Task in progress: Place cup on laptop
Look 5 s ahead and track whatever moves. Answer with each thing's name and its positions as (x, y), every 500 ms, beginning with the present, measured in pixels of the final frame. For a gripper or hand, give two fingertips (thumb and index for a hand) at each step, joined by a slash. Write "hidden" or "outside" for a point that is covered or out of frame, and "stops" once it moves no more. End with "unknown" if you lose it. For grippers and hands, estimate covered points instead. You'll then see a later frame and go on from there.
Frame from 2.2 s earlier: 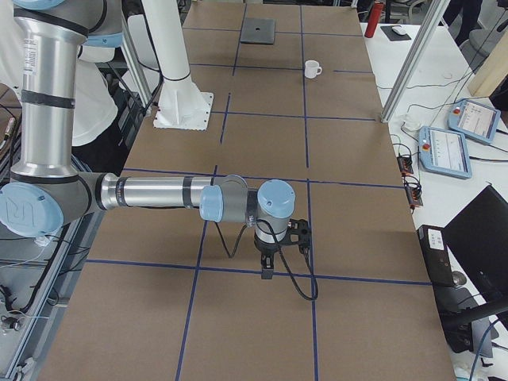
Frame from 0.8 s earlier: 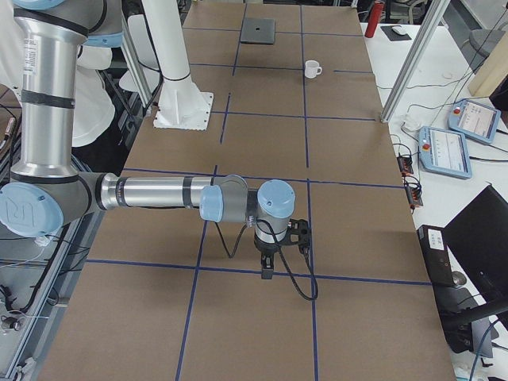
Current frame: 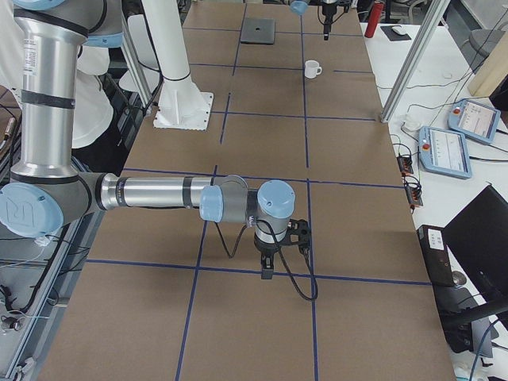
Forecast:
white cup: (312, 69) (312, 69) (312, 69) (310, 69) (307, 68) (308, 66) (311, 47) (312, 24) (298, 11) (284, 10) (275, 13)
robot's left gripper: (329, 35)/(326, 43) (325, 53)/(324, 62) (320, 63)/(319, 71) (319, 68)/(317, 77) (315, 74)/(315, 77) (316, 73)/(316, 74) (326, 56)/(326, 57) (323, 27)/(323, 29) (304, 15)/(304, 17) (291, 17)/(291, 18) (280, 18)/(280, 19)

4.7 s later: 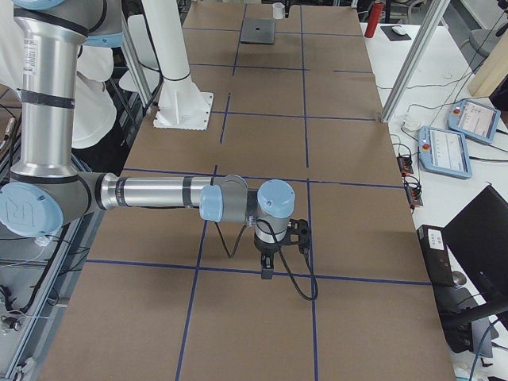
white cup: (279, 11) (272, 15) (266, 19) (262, 22) stops
human hand: outside outside outside outside outside outside outside (120, 132)/(115, 143) (118, 135)/(116, 144) (115, 136)/(117, 142) (112, 84)/(119, 94)
robot's left gripper: (286, 18)/(286, 19) (277, 18)/(277, 19) (273, 24)/(273, 25) (269, 28)/(269, 29) (268, 27)/(268, 29) (269, 23)/(268, 29) (274, 16)/(273, 21) outside outside stops

